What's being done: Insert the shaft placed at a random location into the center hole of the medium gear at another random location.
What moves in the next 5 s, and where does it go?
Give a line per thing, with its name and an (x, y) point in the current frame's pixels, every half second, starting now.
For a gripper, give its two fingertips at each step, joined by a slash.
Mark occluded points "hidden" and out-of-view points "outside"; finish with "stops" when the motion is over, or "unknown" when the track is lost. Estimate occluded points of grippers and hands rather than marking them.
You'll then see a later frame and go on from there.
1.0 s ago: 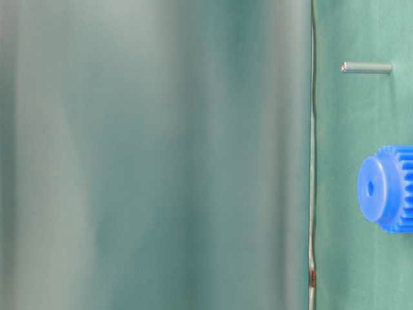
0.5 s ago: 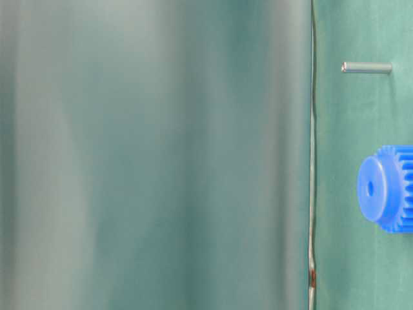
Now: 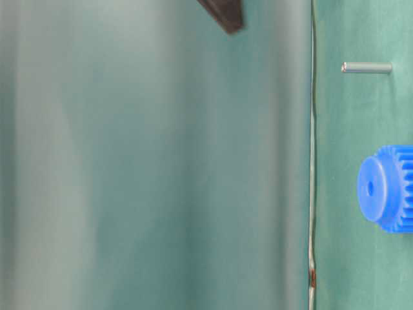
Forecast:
silver metal shaft: (367, 68) (367, 68) (367, 68) (365, 67) (347, 70) (303, 67) (302, 71) (311, 139) (319, 191) (339, 189) (345, 190)
black robot gripper: (231, 32)/(241, 28) (329, 72)/(313, 66) (351, 75)/(335, 67) (354, 71)/(350, 66) (336, 73)/(332, 68) (291, 70)/(288, 65) (290, 74)/(287, 69) (298, 142)/(294, 137) (306, 194)/(302, 188) (325, 193)/(321, 187) (332, 194)/(328, 188)

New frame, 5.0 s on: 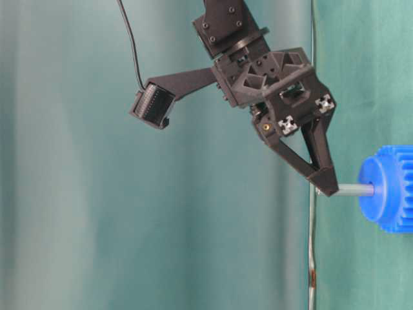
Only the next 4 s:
silver metal shaft: (345, 190) (344, 191) (342, 192) (340, 186) (340, 187) (362, 189) hidden hidden hidden
black robot gripper: (332, 194)/(328, 188) (330, 196)/(326, 189) (328, 198)/(325, 191) (328, 192)/(324, 185) (326, 192)/(323, 185) (351, 194)/(347, 187) (357, 195)/(353, 188) (363, 196)/(360, 189) (367, 196)/(363, 190)

